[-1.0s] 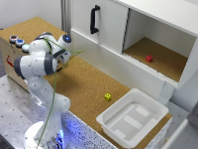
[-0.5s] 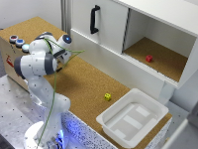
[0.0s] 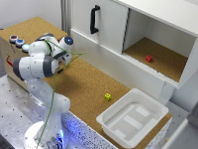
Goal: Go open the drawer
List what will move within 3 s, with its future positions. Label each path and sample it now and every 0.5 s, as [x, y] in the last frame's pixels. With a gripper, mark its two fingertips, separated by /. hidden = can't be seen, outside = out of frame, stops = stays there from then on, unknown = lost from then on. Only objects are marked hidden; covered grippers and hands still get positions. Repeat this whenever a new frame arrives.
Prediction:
wooden drawer with black handle: hidden [46, 60] [52, 64] [55, 67] stops
gripper: [59, 58]/[57, 56] [64, 62]/[63, 59] [69, 65]/[68, 62] [73, 67]/[71, 64] [76, 68]/[74, 66] [80, 69]/[72, 63] [81, 64]/[71, 59]

